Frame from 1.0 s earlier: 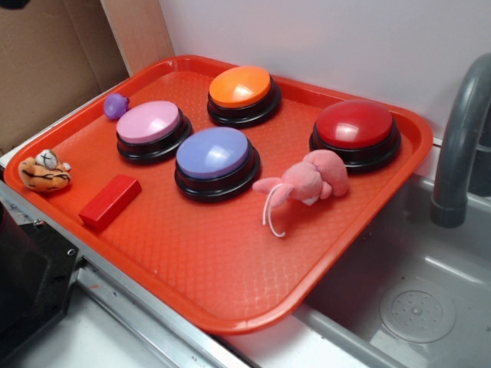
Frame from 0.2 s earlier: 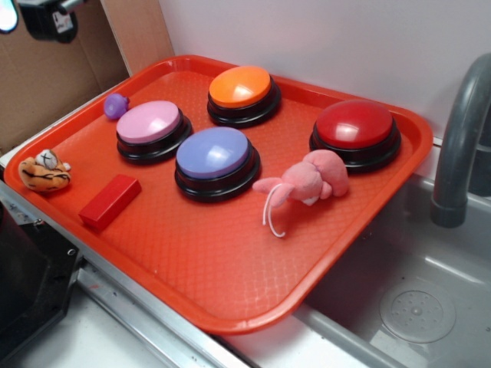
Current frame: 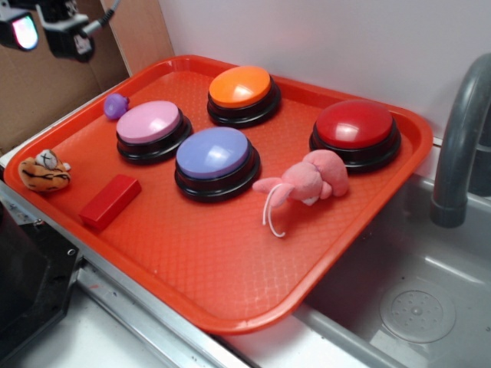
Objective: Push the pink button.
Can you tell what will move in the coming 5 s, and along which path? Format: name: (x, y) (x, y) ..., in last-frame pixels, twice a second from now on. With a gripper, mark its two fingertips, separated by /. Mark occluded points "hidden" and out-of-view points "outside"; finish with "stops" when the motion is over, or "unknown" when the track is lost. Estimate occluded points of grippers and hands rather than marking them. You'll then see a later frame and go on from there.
robot's right gripper: (36, 53)/(83, 61) (78, 94)/(114, 110) (77, 80)/(114, 92) (76, 79)/(113, 90) (137, 109)/(170, 127) (143, 109)/(176, 127) (133, 110)/(165, 127) (111, 95)/(146, 110) (105, 84)/(142, 96) (104, 76)/(142, 89) (105, 66)/(144, 79)

